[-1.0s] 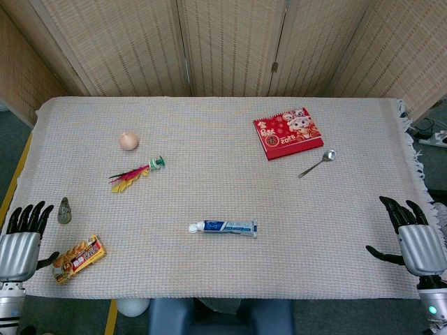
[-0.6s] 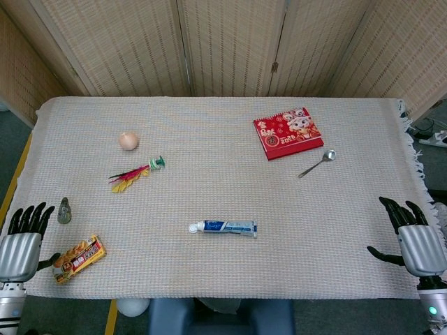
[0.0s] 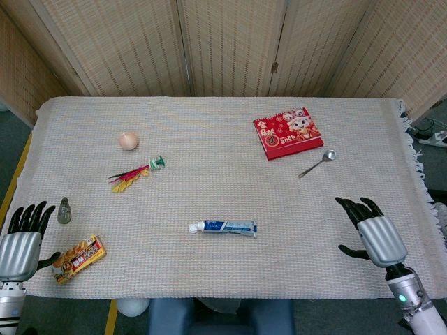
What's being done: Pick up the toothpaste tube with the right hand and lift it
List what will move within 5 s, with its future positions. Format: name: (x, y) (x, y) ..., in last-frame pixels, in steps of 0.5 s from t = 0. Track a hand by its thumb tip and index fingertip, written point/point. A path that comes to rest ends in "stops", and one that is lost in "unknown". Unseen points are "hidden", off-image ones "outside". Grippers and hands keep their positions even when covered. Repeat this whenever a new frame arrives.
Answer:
blue and white toothpaste tube: (225, 227) (225, 227) (225, 227) (225, 227) (225, 223) (224, 222) (219, 223) (205, 225) (191, 228) (183, 229) (179, 228)
left hand: (59, 253)/(54, 206) (61, 255)/(57, 208) (60, 257)/(57, 209) (58, 257)/(54, 211) (56, 258)/(52, 211) (57, 258)/(54, 210) (66, 251)/(65, 204) (98, 234)/(101, 189) (122, 226)/(128, 181) (133, 227)/(138, 180) (144, 231)/(150, 184)
right hand: (339, 246)/(336, 199) (281, 244)/(265, 205) (247, 241)/(228, 211) (231, 236)/(217, 212) (230, 229)/(218, 208) (228, 228)/(218, 212) (223, 228)/(215, 214) (210, 231)/(202, 217) (196, 235)/(190, 220) (188, 237)/(183, 222) (184, 236)/(180, 220)

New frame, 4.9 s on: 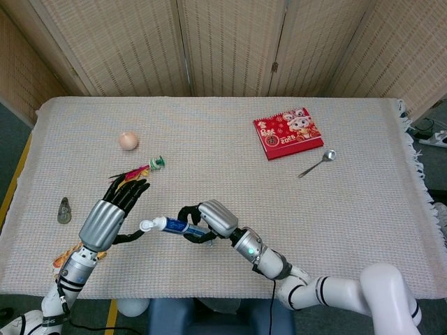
blue and white toothpaste tube: (180, 228) (179, 230) (180, 233) (184, 232) (178, 234) (170, 235) (164, 237) (163, 237) (163, 237) (177, 232) (210, 227)
left hand: (143, 231)/(149, 184) (147, 232)/(153, 184) (150, 231)/(156, 183) (146, 226)/(142, 173) (142, 220)/(146, 174) (159, 232)/(163, 183) (167, 234)/(170, 187) (170, 236)/(173, 189) (170, 237)/(173, 190) (157, 228)/(159, 181) (148, 223)/(146, 178)
right hand: (184, 235)/(180, 220) (184, 238)/(180, 222) (183, 241)/(178, 225) (187, 239)/(182, 224) (182, 241)/(176, 225) (173, 243)/(167, 227) (166, 245)/(160, 228) (163, 245)/(158, 229) (163, 244)/(157, 228) (180, 239)/(174, 224) (213, 234)/(203, 219)

